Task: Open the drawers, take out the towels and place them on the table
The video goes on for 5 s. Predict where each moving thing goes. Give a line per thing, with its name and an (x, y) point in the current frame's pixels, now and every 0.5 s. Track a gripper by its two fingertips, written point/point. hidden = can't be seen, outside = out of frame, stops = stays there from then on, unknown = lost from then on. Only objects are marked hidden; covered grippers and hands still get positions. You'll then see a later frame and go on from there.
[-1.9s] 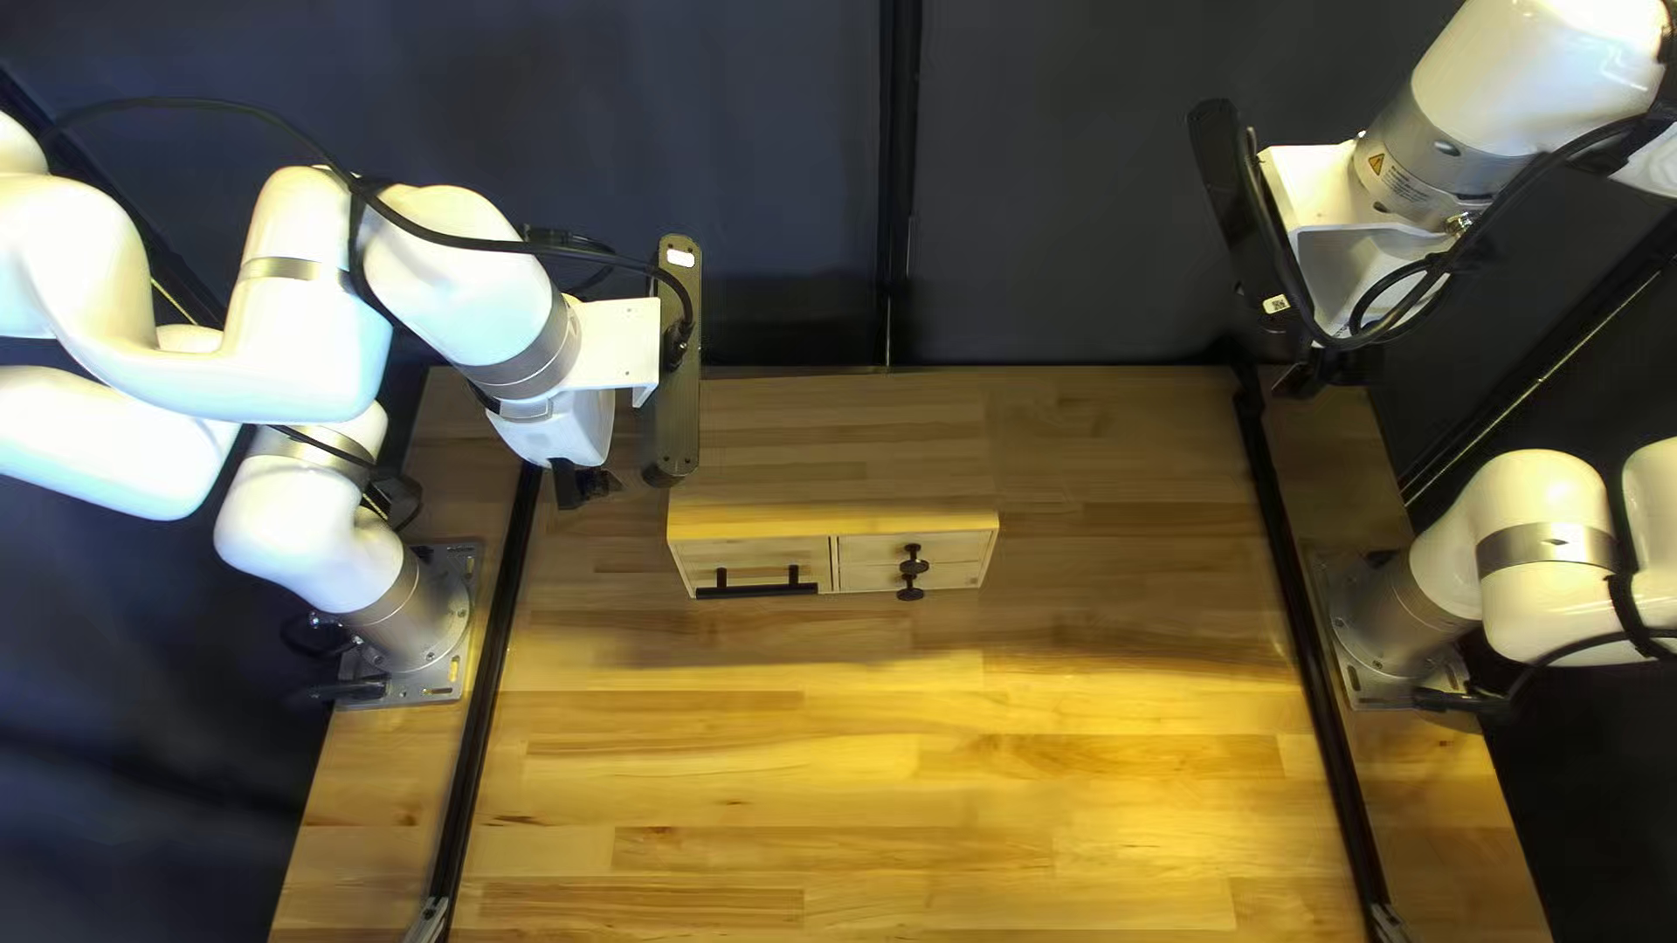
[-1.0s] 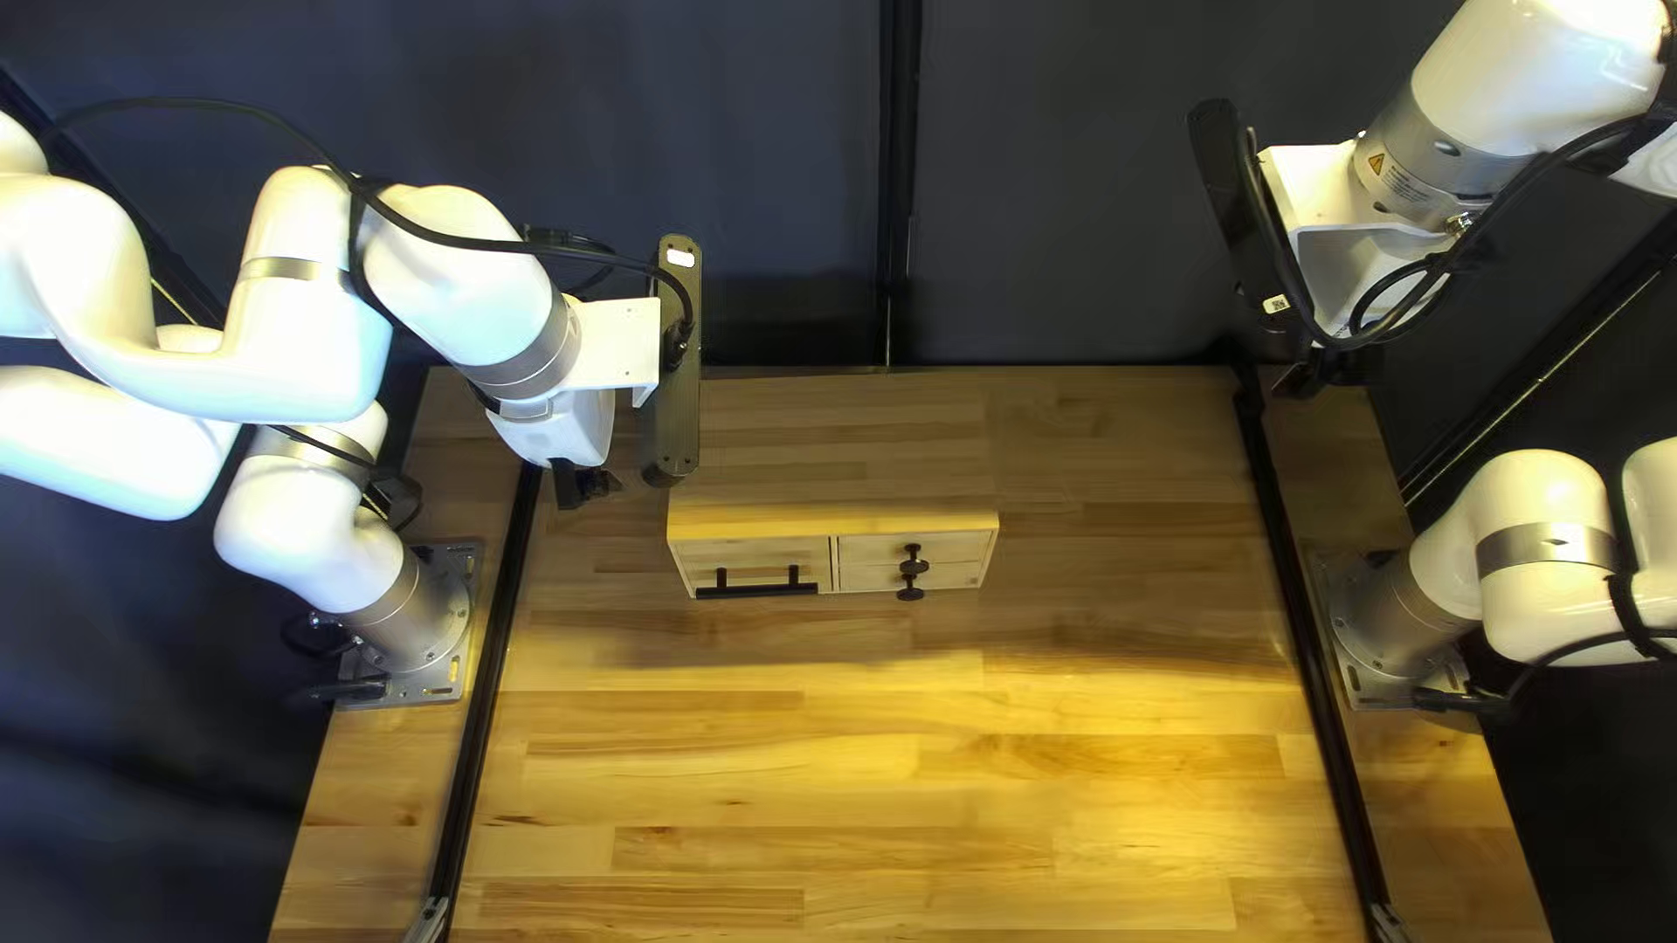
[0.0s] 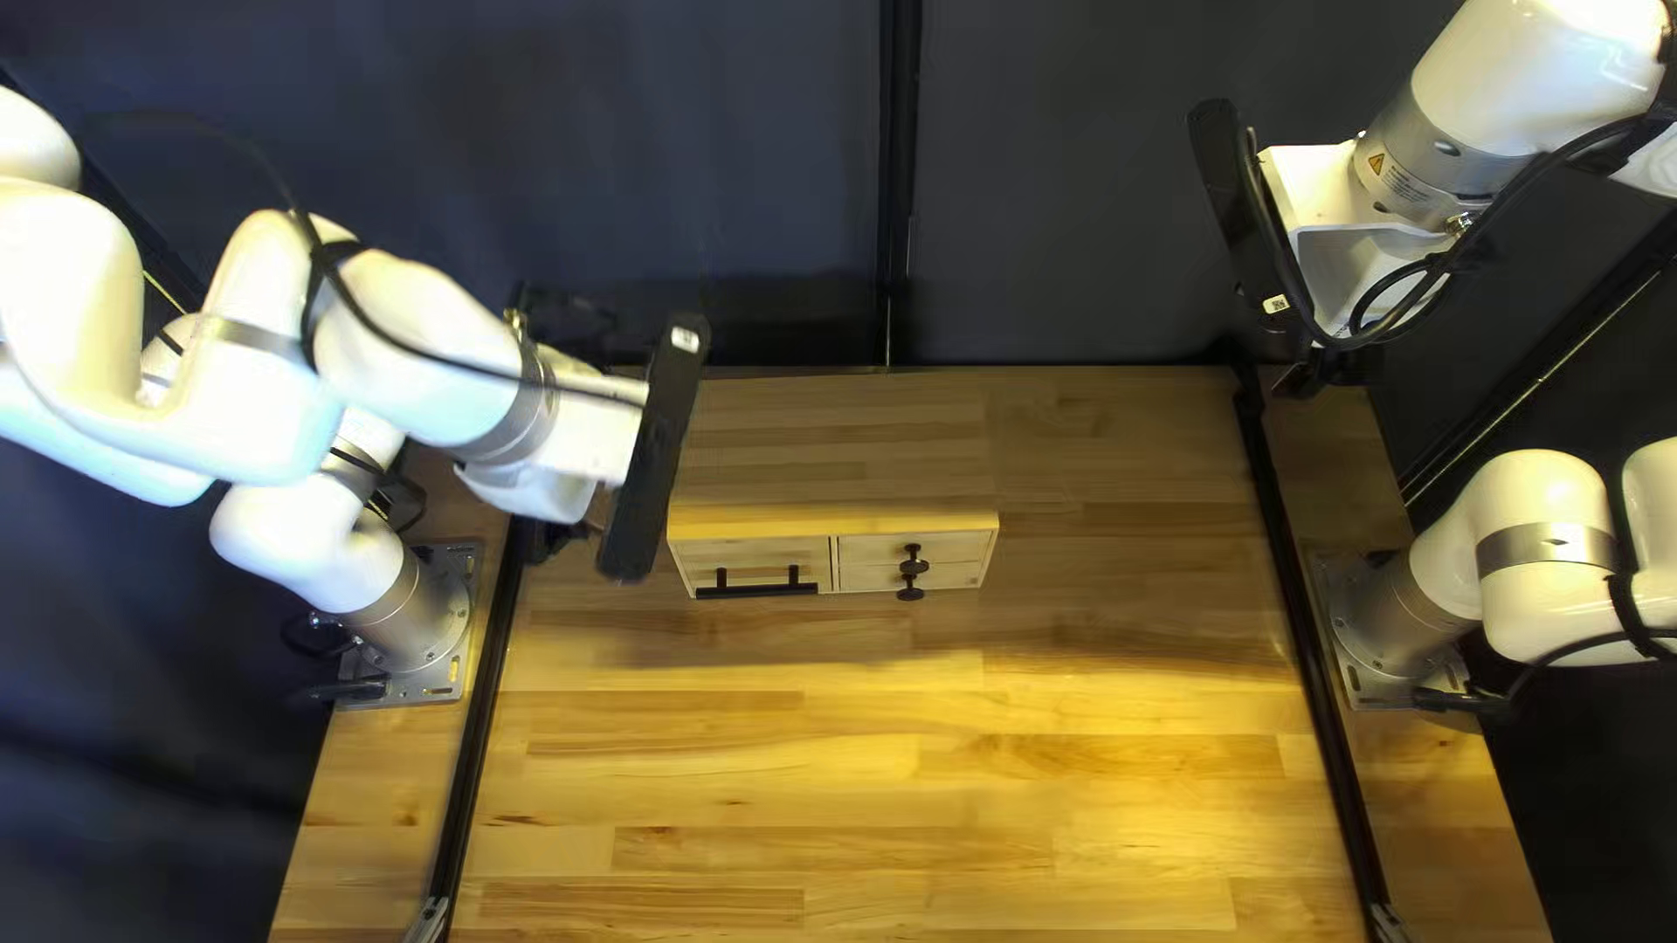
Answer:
left gripper: (558, 545)/(584, 440) (591, 600)/(652, 506) (666, 631)/(747, 558) (698, 642)/(790, 585) (743, 645)/(846, 609) (816, 621)/(926, 614) (860, 590)/(969, 597) (868, 570)/(975, 578) (870, 563)/(975, 571) (872, 556)/(975, 564) (893, 555)/(948, 560)

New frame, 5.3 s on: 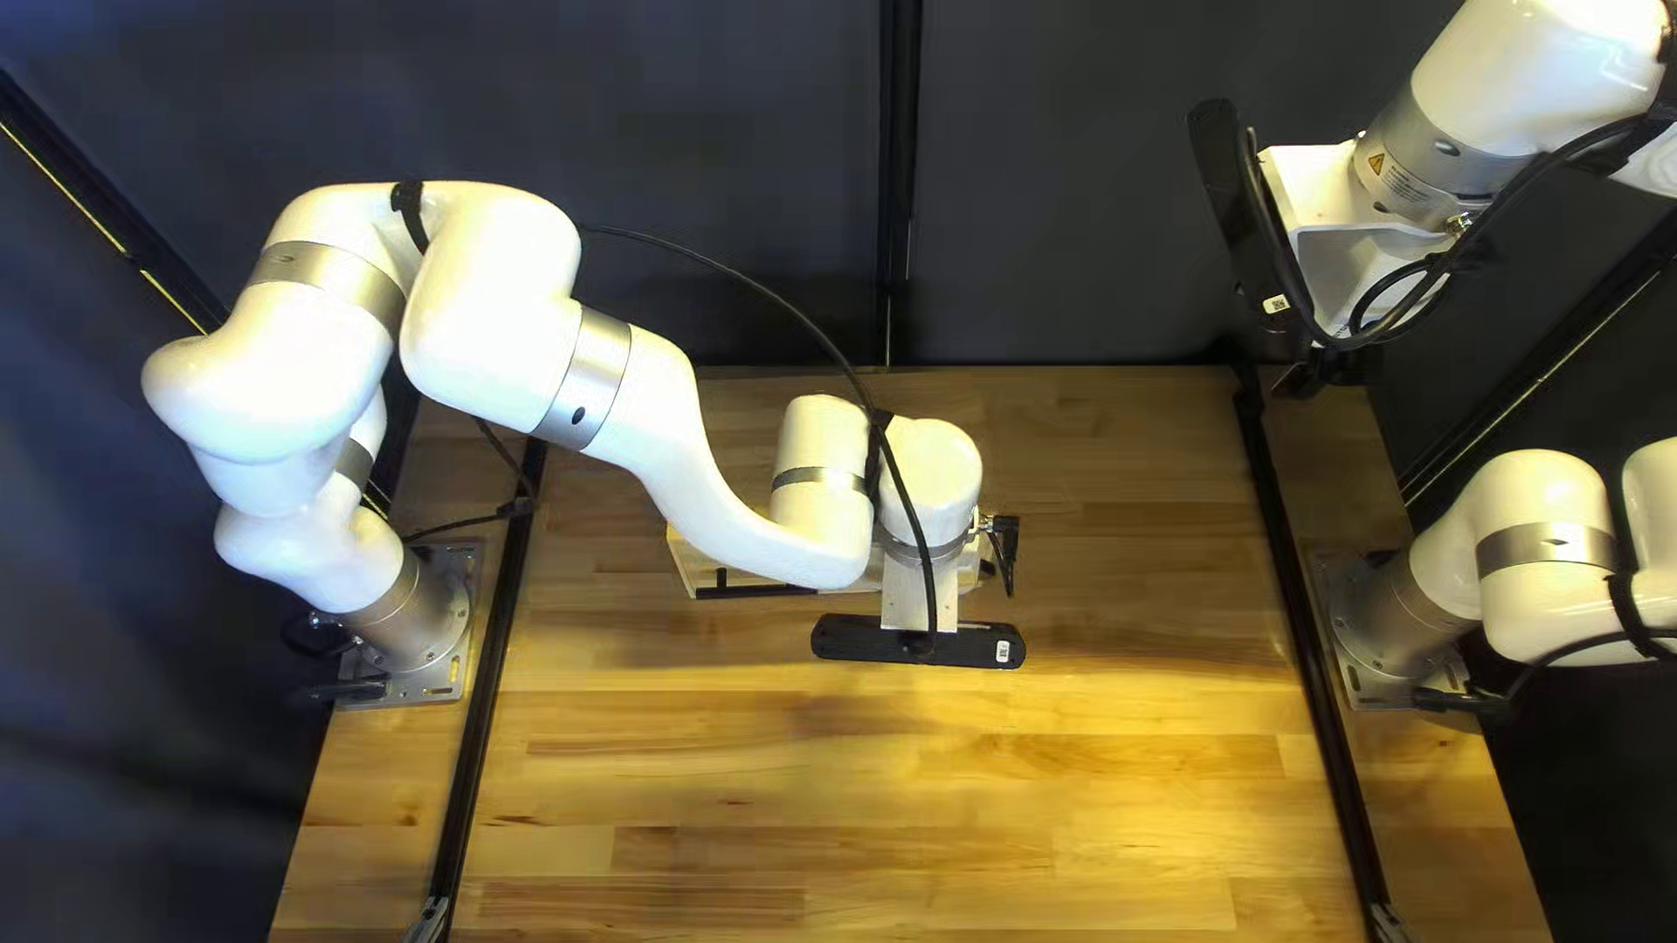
small wooden drawer with black knob: (909, 490) (909, 490) (909, 490) (909, 490) (909, 491) (908, 505) (905, 541) (903, 568) stops
left gripper: (907, 555)/(930, 558) (901, 570)/(922, 573) (889, 571)/(938, 572) (886, 562)/(947, 562) (903, 562)/(930, 562) (905, 579)/(926, 579) (899, 625)/(920, 627) (893, 659)/(914, 662) (888, 679)/(909, 682) (886, 676)/(919, 679) (886, 658)/(933, 660)

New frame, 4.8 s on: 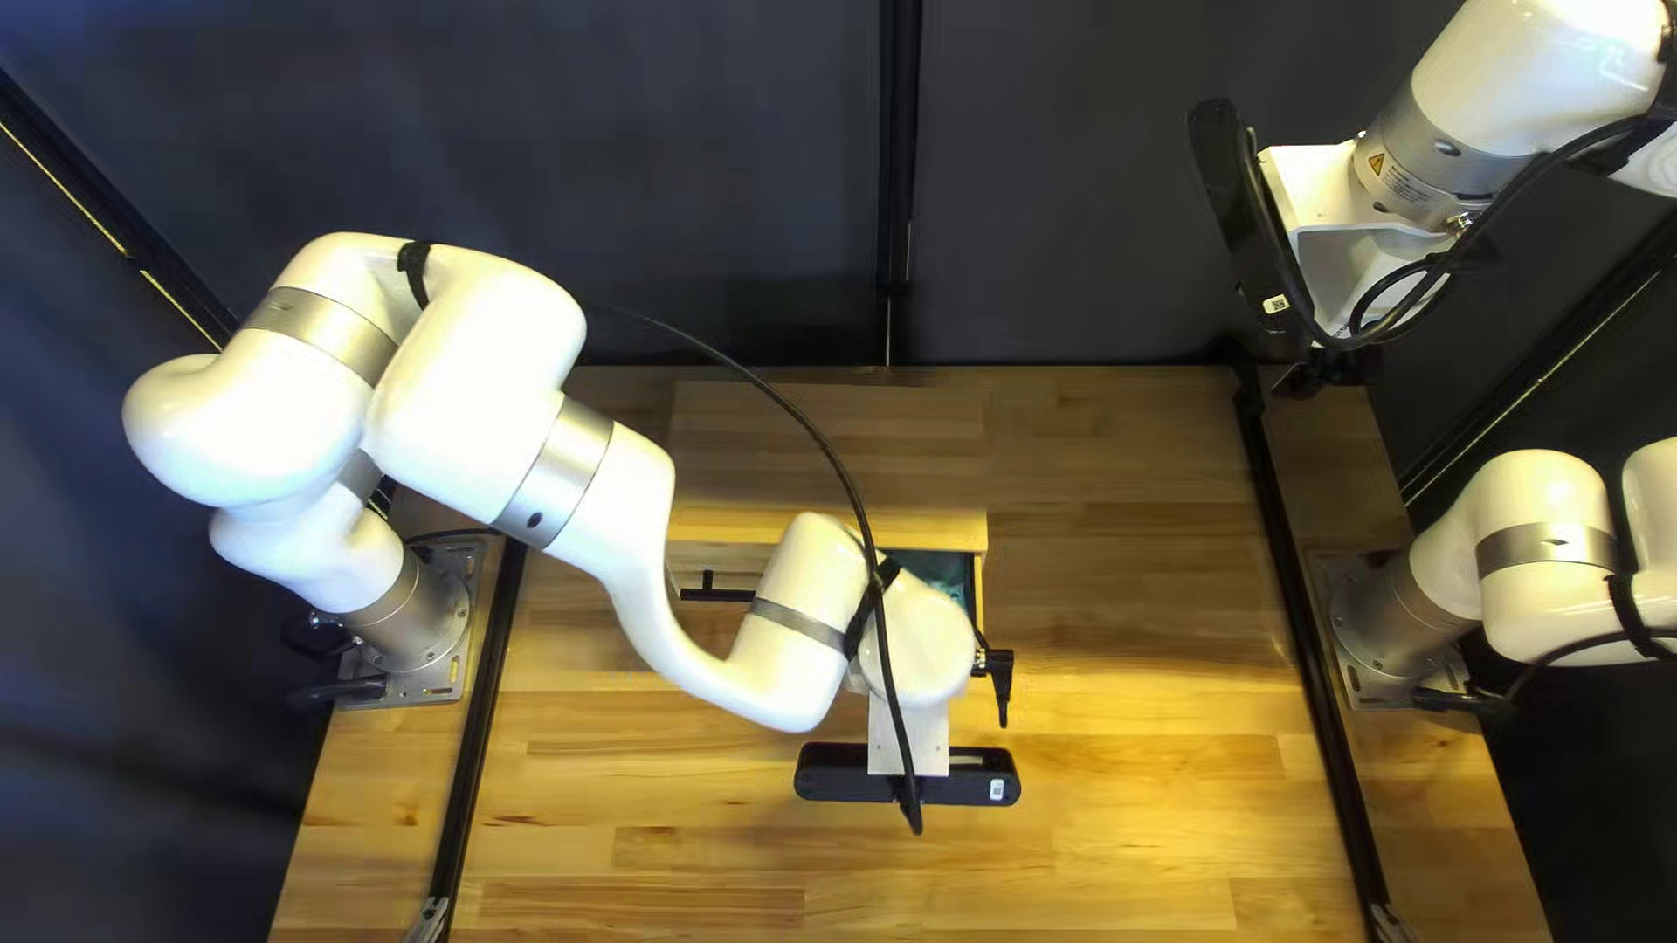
left gripper: (880, 657)/(938, 660) (896, 660)/(922, 660) (893, 669)/(917, 669) (890, 677)/(913, 677) (888, 684)/(909, 684) (866, 683)/(931, 684) (844, 644)/(948, 640) (856, 619)/(954, 613) (866, 600)/(957, 593) stops

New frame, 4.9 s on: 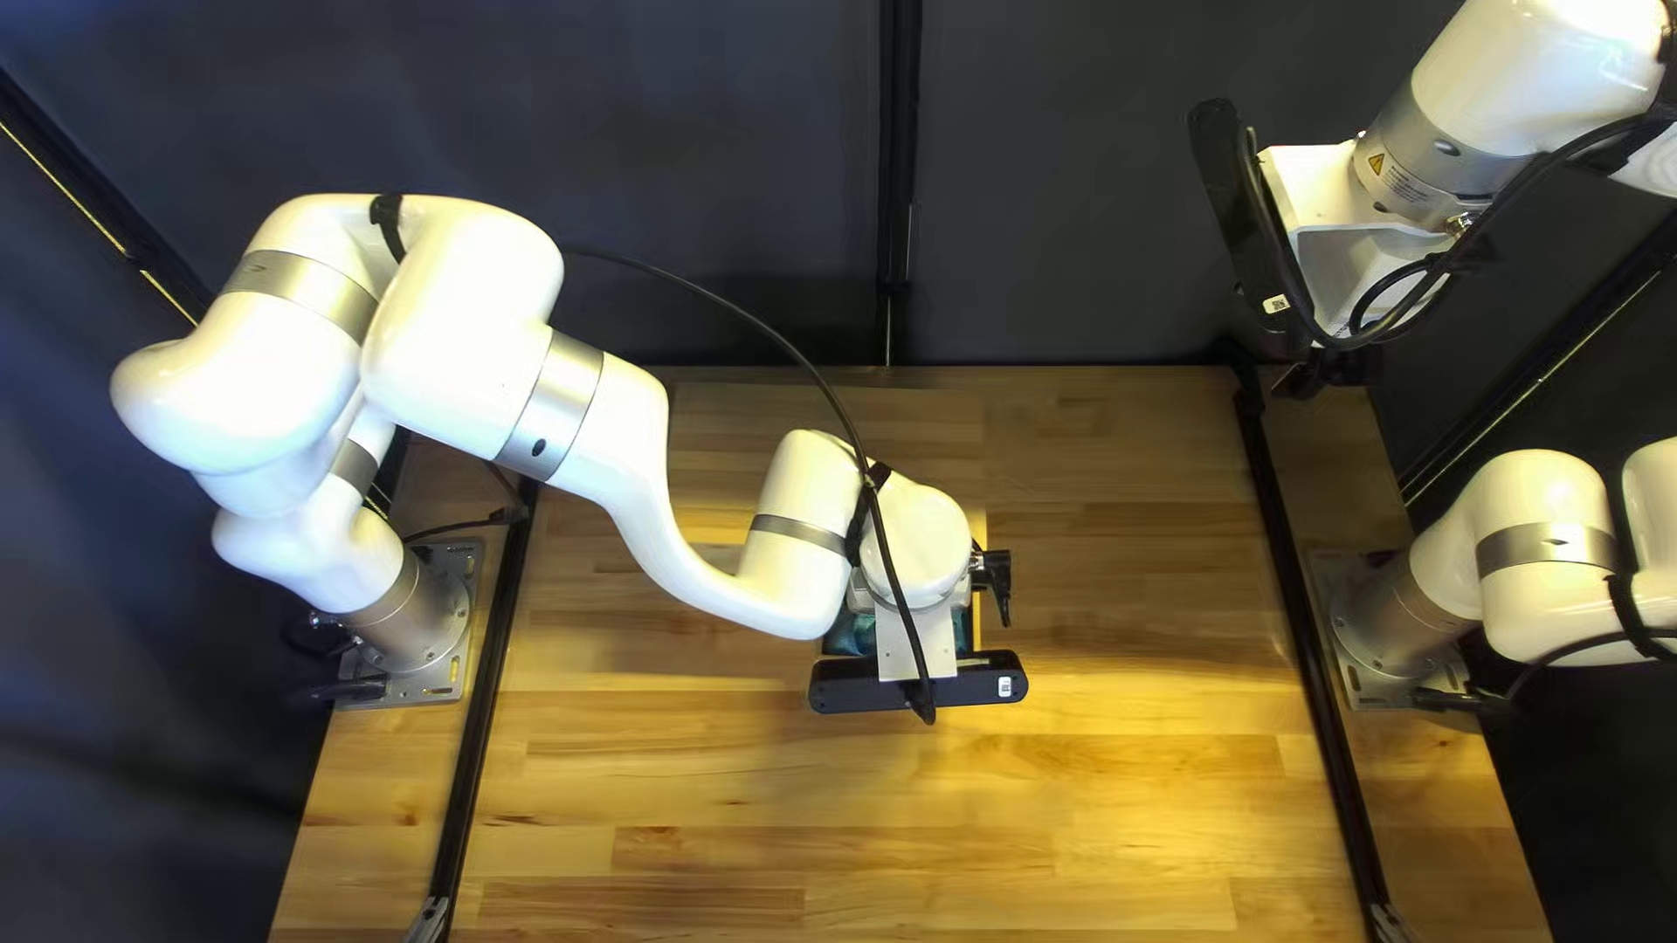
left gripper: (873, 605)/(949, 600) (878, 610)/(946, 605) (904, 616)/(930, 613) (909, 615)/(928, 613) (913, 612)/(931, 610) (914, 606)/(933, 603) (902, 600)/(942, 596) (877, 600)/(954, 596) (865, 601)/(948, 598) (867, 604)/(941, 601) (884, 607)/(917, 604)

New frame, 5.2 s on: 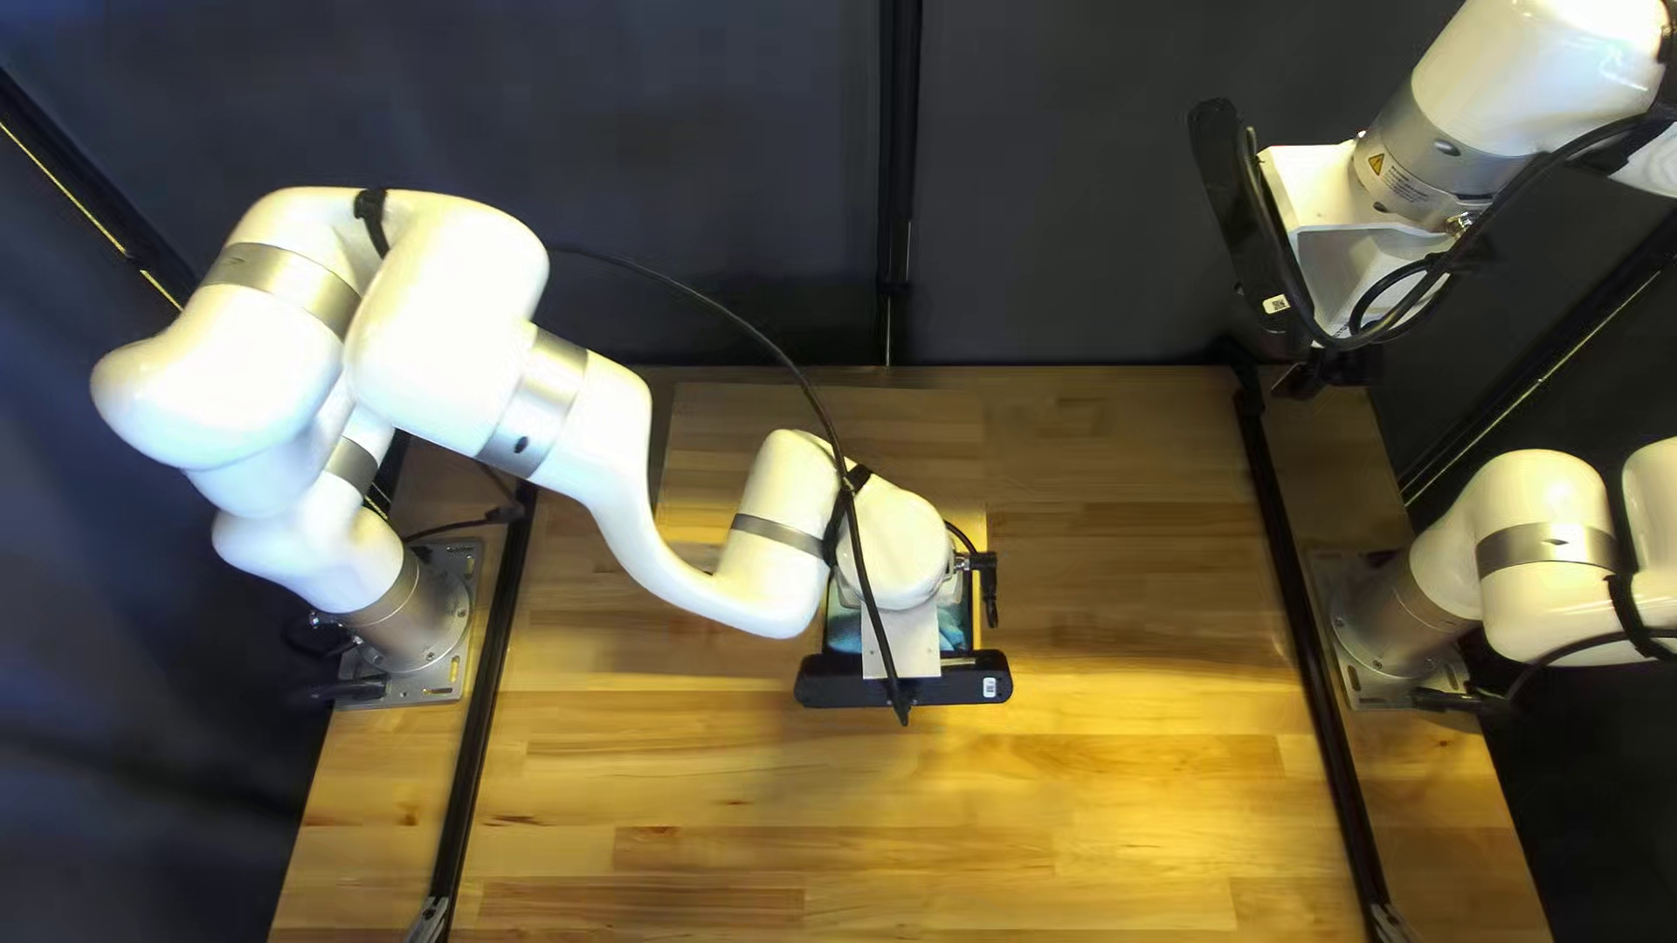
left gripper: (891, 608)/(909, 605) (886, 589)/(905, 586) (882, 589)/(931, 583) (871, 609)/(951, 588) (867, 630)/(932, 565) (881, 653)/(909, 557) (906, 655)/(890, 557) (912, 657)/(895, 560) (912, 653)/(900, 556) stops

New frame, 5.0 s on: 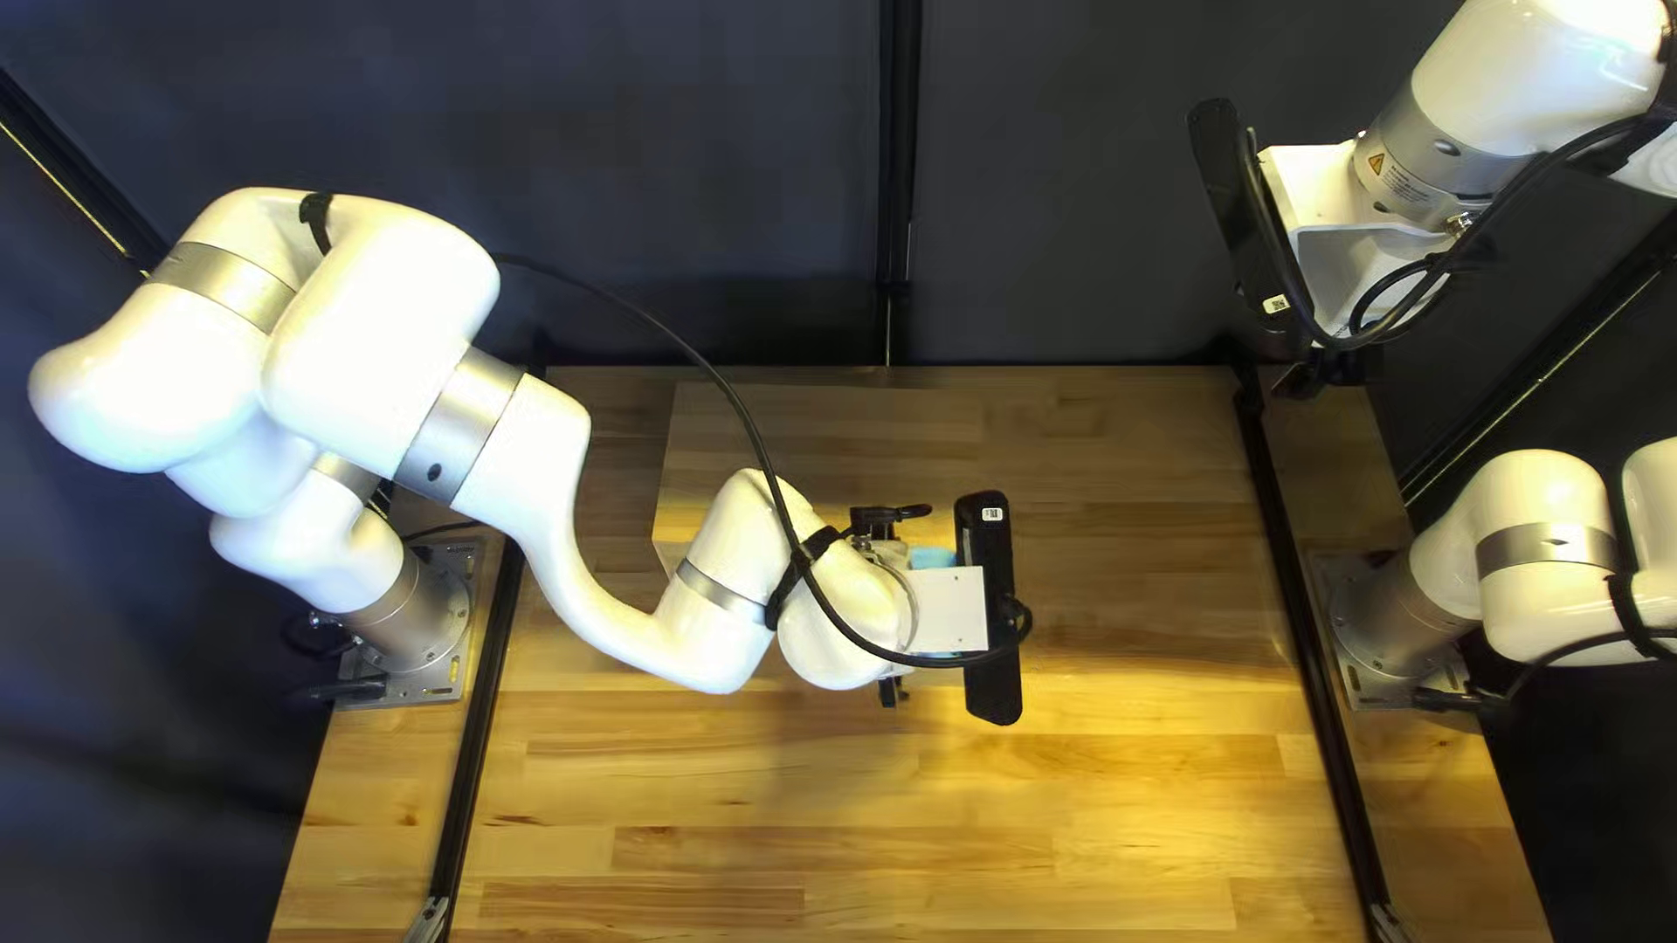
blue towel: (914, 597) (914, 597) (914, 597) (914, 597) (914, 598) (914, 600) (908, 598) (880, 590) (839, 575) (801, 552) (731, 561)
left gripper: (912, 647)/(909, 561) (912, 615)/(912, 592) (912, 616)/(914, 591) (914, 633)/(916, 582) (921, 652)/(921, 564) (924, 643)/(924, 573) (913, 613)/(915, 594) (883, 590)/(886, 571) (839, 554)/(843, 536) (801, 519)/(806, 501) (729, 527)/(734, 509)

